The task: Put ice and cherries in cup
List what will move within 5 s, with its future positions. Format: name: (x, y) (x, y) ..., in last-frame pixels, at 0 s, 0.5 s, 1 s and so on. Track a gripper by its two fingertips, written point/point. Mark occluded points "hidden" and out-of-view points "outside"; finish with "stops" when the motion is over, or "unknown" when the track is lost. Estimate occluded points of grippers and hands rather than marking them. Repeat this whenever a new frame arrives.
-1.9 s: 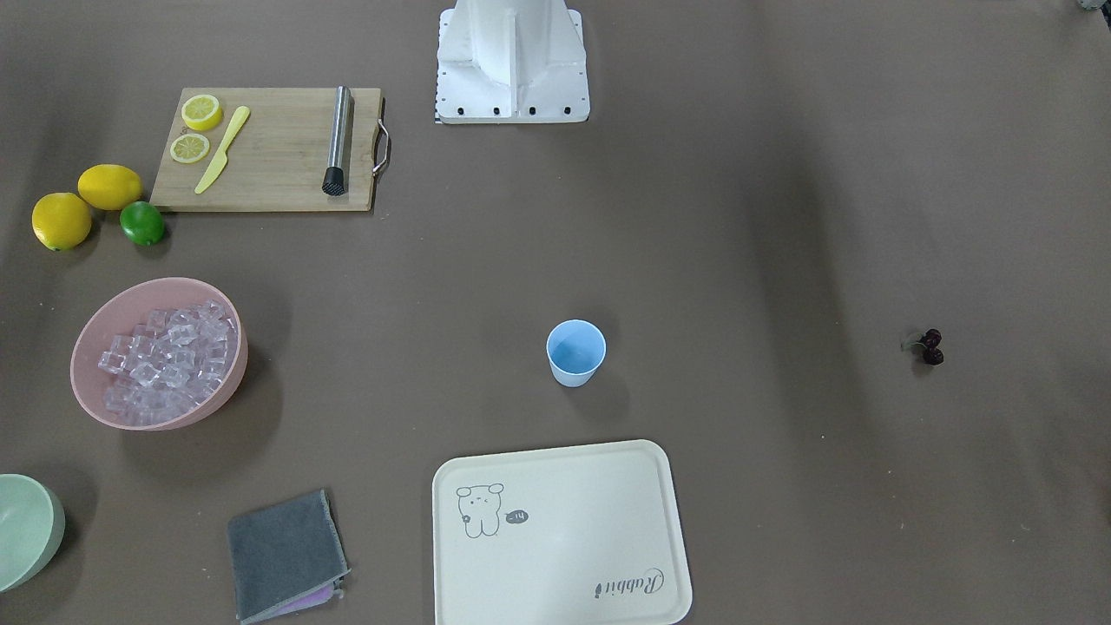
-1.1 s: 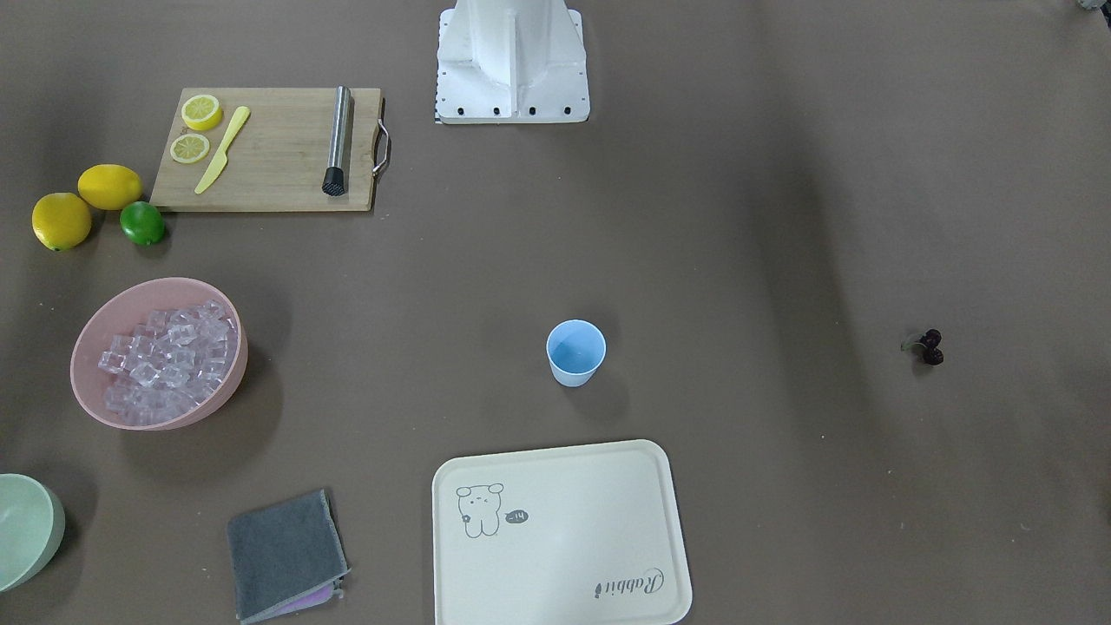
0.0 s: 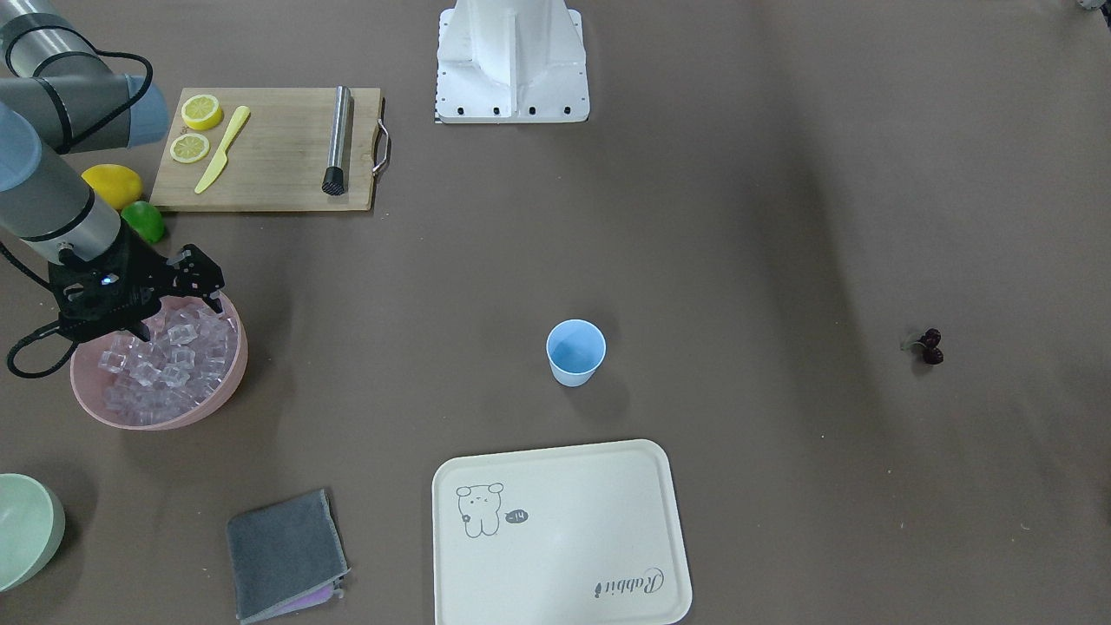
clear ice cube: (184, 333) (188, 331) (192, 330) (224, 328) (339, 327) (480, 327) (583, 334) (576, 356) (573, 365) stops
robot's right gripper: (217, 310)/(151, 336) (218, 316)/(168, 336) (205, 324)/(184, 331) (217, 328)/(196, 337) (364, 321)/(341, 328) (534, 323)/(512, 326) (596, 325)/(574, 328) (581, 315)/(521, 326) (359, 316)/(288, 335) (196, 344)/(118, 361) (199, 372)/(124, 387)

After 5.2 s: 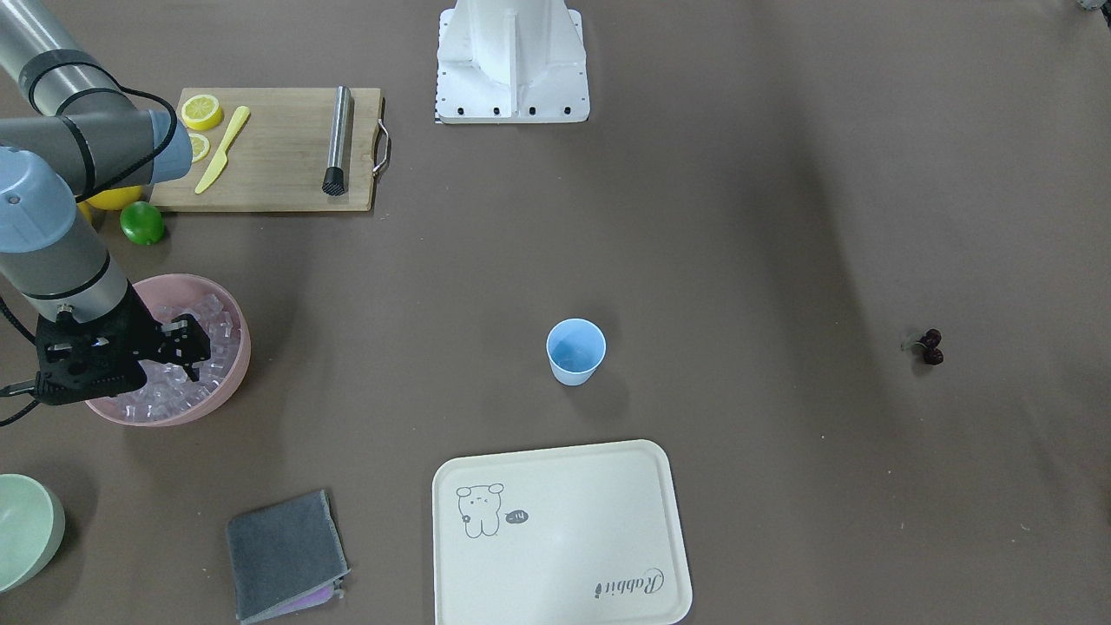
clear ice cube: (175, 373) (172, 377) (170, 380) (168, 380) (167, 380) (166, 386) (166, 393) (165, 400) (195, 388) (230, 373) (291, 356)
robot's right gripper: (194, 376)/(118, 390) (186, 383)/(118, 395) (186, 385)/(132, 395) (178, 387)/(158, 391) (176, 378)/(159, 381) (182, 383)/(134, 390) (189, 389)/(127, 396) (180, 402)/(129, 406) (168, 407)/(146, 409) (181, 399)/(159, 401) (309, 348)/(289, 350)

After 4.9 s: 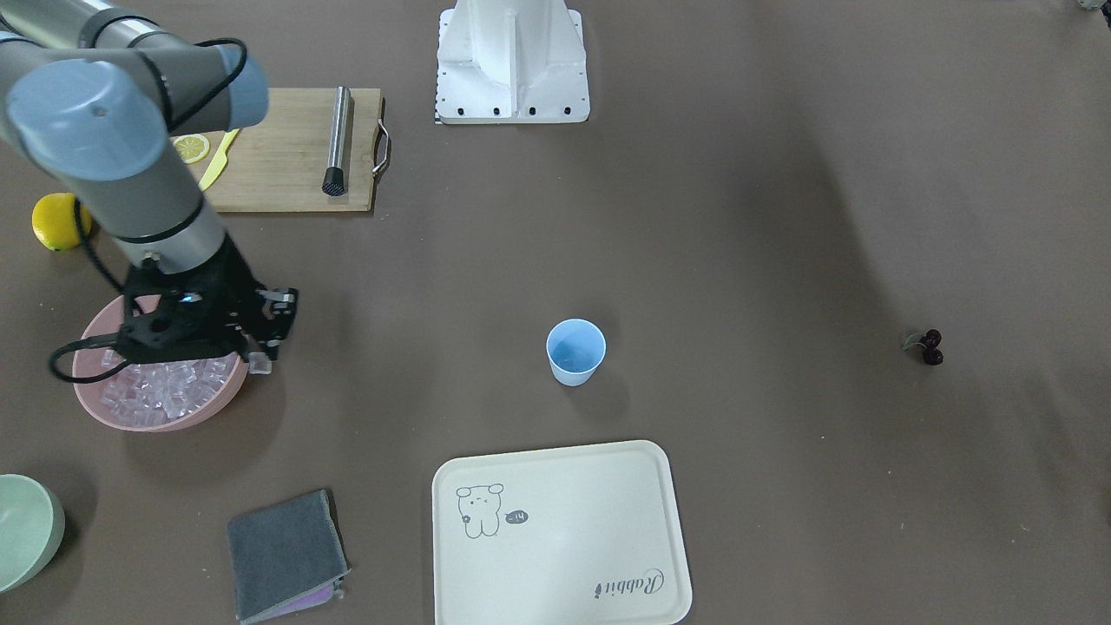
clear ice cube: (259, 361) (464, 329) (550, 328) (565, 344) (580, 360) stops
clear ice cube: hidden (177, 345) (177, 345) (177, 345) (177, 345) (177, 345) (177, 345) (177, 345) (178, 345) (186, 334) (194, 322)
robot's right gripper: (270, 355)/(250, 357) (495, 320)/(476, 320) (586, 308)/(567, 308) (594, 314)/(571, 315) (506, 328)/(462, 332) (261, 321)/(215, 329) (191, 333)/(145, 340) (198, 345)/(155, 352) (189, 347)/(168, 351) (196, 341)/(175, 345) (201, 325)/(180, 329)

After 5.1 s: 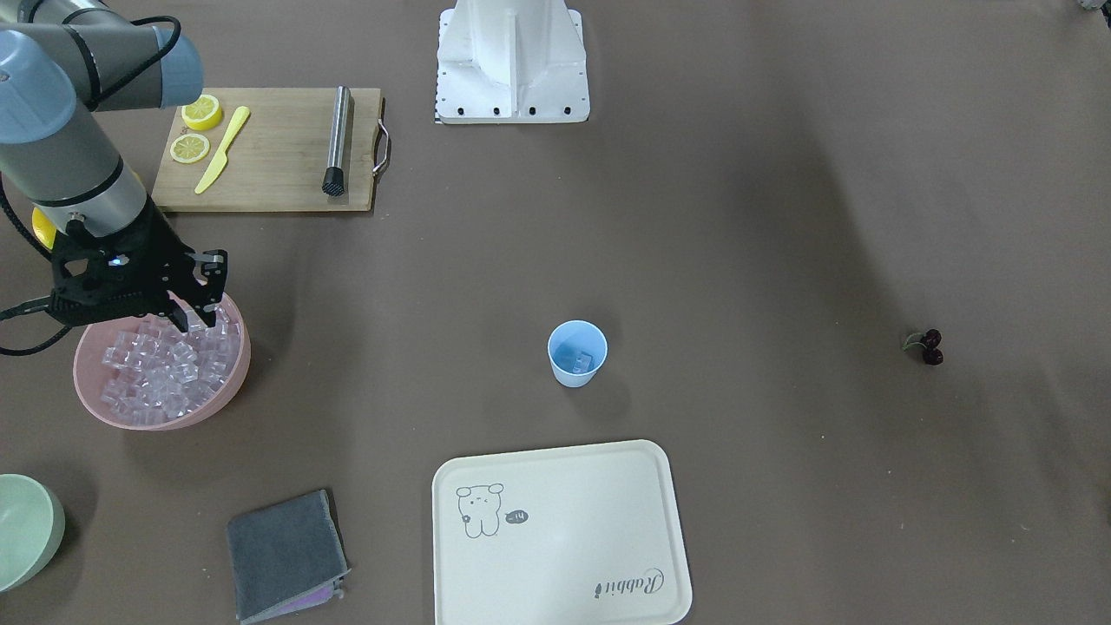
clear ice cube: (194, 321) (337, 322) (480, 322) (584, 328) (580, 349) stops
robot's left gripper: outside outside outside outside outside outside (1055, 301)/(998, 295) (966, 340)/(909, 331) (950, 351)/(902, 343) (925, 352)/(907, 348) (910, 365)/(893, 362)
robot's right gripper: (213, 322)/(191, 326) (448, 308)/(427, 309) (589, 323)/(570, 324) (593, 332)/(575, 333) (586, 339)/(564, 340) (556, 303)/(493, 315) (357, 277)/(288, 297) (130, 265)/(57, 290) outside outside outside

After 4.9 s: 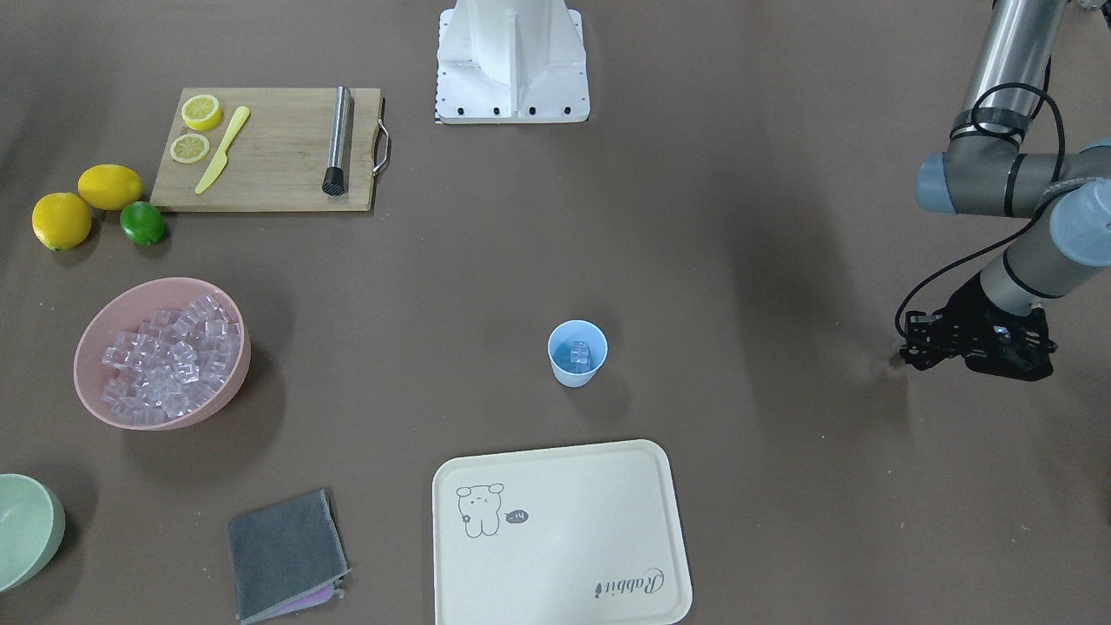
dark cherries: (918, 354) hidden hidden hidden hidden hidden hidden (586, 370) stops
robot's left gripper: (915, 360)/(898, 357) (851, 388)/(833, 389) (755, 388)/(738, 393) (696, 380)/(678, 387) (644, 368)/(626, 375) (614, 357)/(595, 365) (609, 355)/(590, 362) (611, 345)/(577, 358) (629, 336)/(570, 358) (624, 376)/(604, 383) (617, 376)/(598, 383)

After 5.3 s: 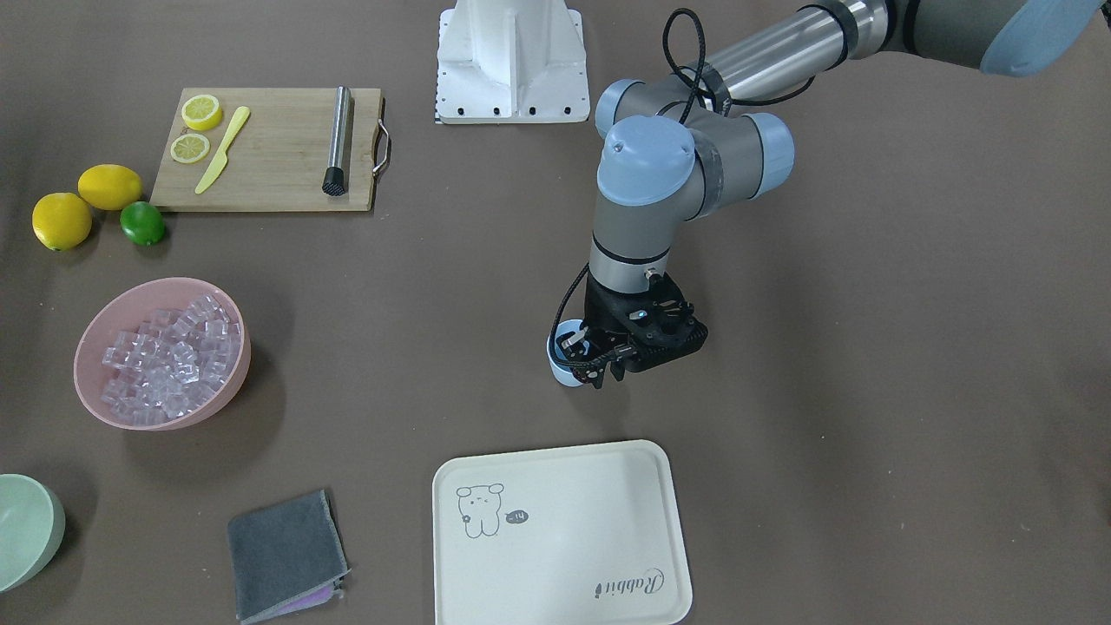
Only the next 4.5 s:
robot's left gripper: (613, 373)/(594, 380) (609, 365)/(589, 371) (616, 368)/(594, 375) (625, 378)/(605, 385) (615, 394)/(595, 402) (606, 385)/(586, 391) (614, 374)/(594, 380) (614, 379)/(595, 385) (617, 390)/(596, 398) (616, 376)/(566, 393)

